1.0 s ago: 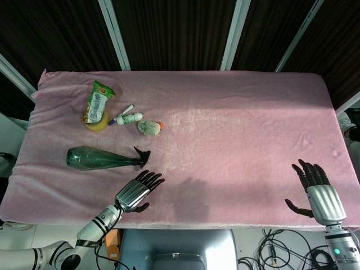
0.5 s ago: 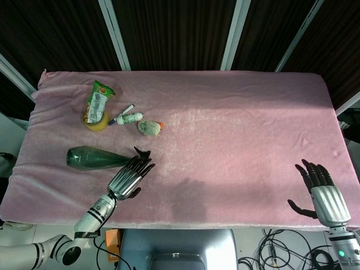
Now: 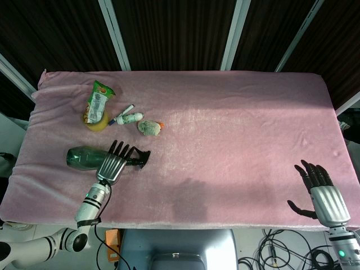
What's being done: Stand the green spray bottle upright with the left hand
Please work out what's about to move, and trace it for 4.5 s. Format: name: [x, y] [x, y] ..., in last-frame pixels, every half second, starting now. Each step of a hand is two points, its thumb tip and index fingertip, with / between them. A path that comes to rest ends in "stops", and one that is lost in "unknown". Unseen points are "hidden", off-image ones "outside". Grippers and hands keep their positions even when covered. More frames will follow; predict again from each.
green spray bottle: [104, 158] [103, 157] [100, 158] [106, 155] [110, 147] [115, 152] [117, 148] [116, 148] [112, 147] [110, 148]
left robot hand: [120, 171]/[134, 147] [116, 168]/[125, 152] [116, 168]/[124, 153] [119, 164]/[124, 148] [116, 154]/[116, 137] [117, 153]/[112, 135] [117, 151]/[110, 134] [117, 153]/[112, 132] [113, 155]/[110, 125] [106, 158]/[104, 120]

